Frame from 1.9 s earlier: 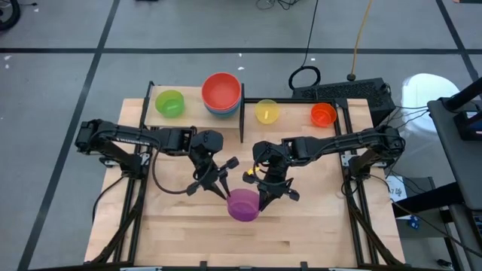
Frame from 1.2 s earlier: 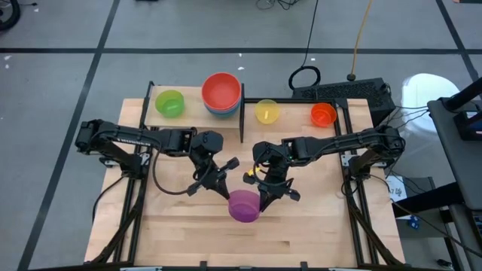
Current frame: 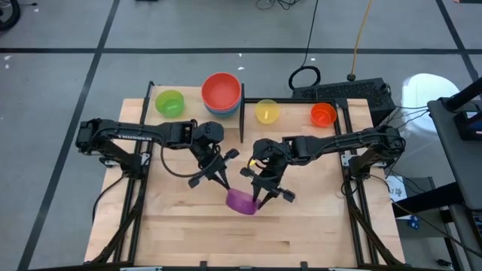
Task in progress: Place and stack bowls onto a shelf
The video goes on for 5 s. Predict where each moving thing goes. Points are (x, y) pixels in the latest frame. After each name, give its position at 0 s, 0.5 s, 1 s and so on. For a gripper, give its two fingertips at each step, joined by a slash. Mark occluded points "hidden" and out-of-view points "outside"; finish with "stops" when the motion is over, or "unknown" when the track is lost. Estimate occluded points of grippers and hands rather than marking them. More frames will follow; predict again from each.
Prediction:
purple bowl: (242, 201) (244, 189) (260, 180) (262, 180) (265, 178) stops
robot's left gripper: (229, 190)/(229, 190) (224, 191)/(224, 191) (224, 190)/(224, 191) (223, 176)/(223, 176) (220, 175)/(220, 175) (225, 177)/(225, 178) (244, 171)/(243, 173) (254, 176)/(254, 176) (256, 181)/(255, 184) (261, 179)/(259, 182) (255, 181)/(253, 184)
robot's right gripper: (255, 206)/(251, 203) (259, 202)/(254, 198) (260, 199)/(255, 195) (266, 187)/(263, 182) (273, 190)/(271, 185) (272, 194)/(269, 189) (270, 185)/(267, 179) (275, 177)/(273, 170) stops

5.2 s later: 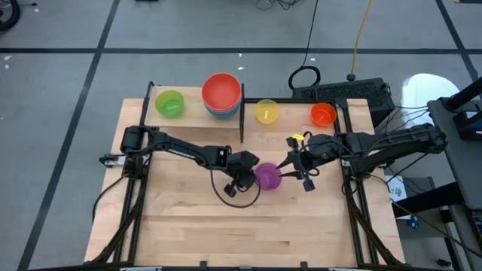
purple bowl: (268, 176) (268, 176) (274, 173) (274, 173) (274, 173) (274, 173) (275, 173) (275, 172) (273, 167) (272, 157) (271, 144)
robot's left gripper: (255, 181)/(253, 184) (255, 182)/(253, 184) (260, 176)/(257, 179) (265, 179)/(262, 181) (264, 180)/(262, 182) (267, 180)/(264, 182) (266, 181)/(263, 183) (266, 179)/(264, 181) (266, 179)/(266, 179) (270, 171)/(270, 171) (268, 158)/(268, 159)
robot's right gripper: (278, 176)/(276, 169) (278, 176)/(276, 169) (279, 176)/(277, 169) (280, 176)/(278, 170) (283, 174)/(281, 168) (284, 174)/(282, 167) (284, 174)/(282, 167) (284, 174)/(282, 167) (284, 174)/(282, 167) (284, 174)/(282, 167) (295, 170)/(292, 163)

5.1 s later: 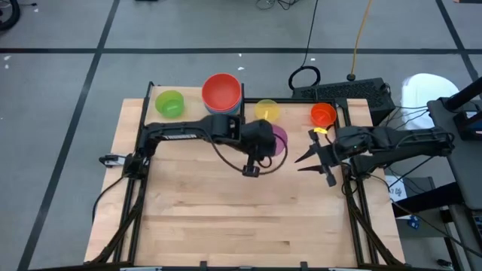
purple bowl: (271, 141) (235, 108) (205, 88) (185, 85) (172, 83) (164, 98) (168, 101) (170, 102) stops
robot's left gripper: (269, 155)/(269, 155) (247, 123)/(247, 123) (207, 99)/(207, 99) (200, 98)/(200, 98) (186, 92)/(186, 92) (171, 102)/(171, 102) (177, 101)/(177, 101) (179, 105)/(179, 105) (183, 109)/(184, 110) (183, 101)/(187, 103) (192, 88)/(195, 91)
robot's right gripper: (297, 170)/(295, 163) (302, 169)/(299, 162) (302, 169)/(299, 162) (301, 169)/(299, 162) (301, 169)/(299, 162) (301, 169)/(299, 162) (302, 169)/(299, 162) (302, 169)/(299, 162) (302, 169)/(299, 162) (300, 164)/(298, 157) (304, 138)/(306, 132)

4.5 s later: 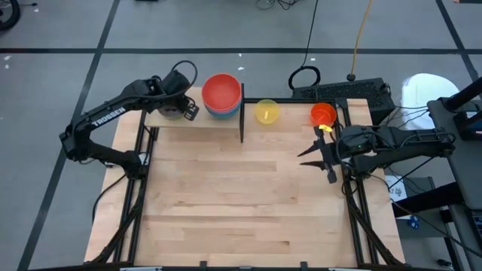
orange bowl: (323, 114) (323, 114) (323, 114) (323, 114) (323, 114) (323, 114) (322, 115) (311, 126) (294, 142) (278, 159) (269, 177)
robot's left gripper: (183, 101)/(187, 103) (192, 88)/(195, 91) (195, 93)/(197, 96) (197, 100)/(199, 104) (198, 106)/(200, 110) stops
robot's right gripper: (300, 164)/(298, 157) (304, 138)/(306, 132) (311, 126)/(315, 122) (316, 118)/(321, 116) (318, 109)/(321, 108) (320, 108)/(320, 108) (316, 116)/(316, 116) (307, 129)/(307, 129) (291, 144)/(291, 144) (269, 166)/(269, 166) (265, 188)/(265, 188)

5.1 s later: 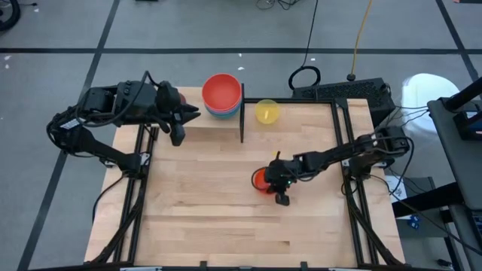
robot's left gripper: (199, 109)/(200, 114) (207, 123)/(208, 128) (233, 151)/(231, 155) (257, 174)/(254, 177) (259, 181)/(256, 184) (261, 187)/(258, 190) (261, 190)/(258, 193) (264, 190)/(261, 193) (264, 191)/(261, 194) stops
robot's right gripper: (266, 192)/(266, 192) (264, 182)/(264, 182) (284, 151)/(284, 151) (289, 152)/(289, 152) (294, 150)/(294, 150) (299, 147)/(299, 147) stops

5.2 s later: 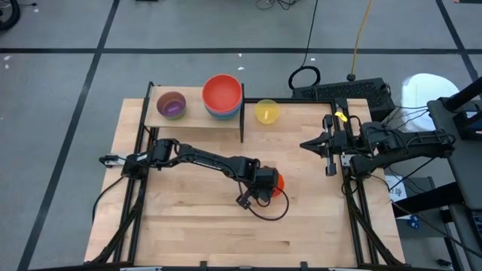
orange bowl: (270, 183) (267, 169) (245, 130) (202, 92) (170, 84) (163, 85) (163, 87) (166, 95) (169, 101) stops
robot's left gripper: (262, 194)/(262, 195) (261, 182)/(261, 182) (250, 149)/(250, 149) (215, 105)/(215, 105) (180, 93)/(180, 94) (175, 92)/(175, 92) (175, 92)/(175, 92) (180, 101)/(180, 101) (181, 106)/(181, 107) (180, 102)/(183, 104) (185, 95)/(188, 97)
robot's right gripper: (300, 145)/(300, 145) (300, 145)/(300, 145) (300, 145)/(300, 145) (299, 144)/(299, 144) (299, 144)/(299, 144) (299, 144)/(299, 144) (299, 144)/(299, 144) (299, 144)/(299, 144) (299, 144)/(299, 144) (299, 140)/(299, 140) (293, 132)/(293, 132)

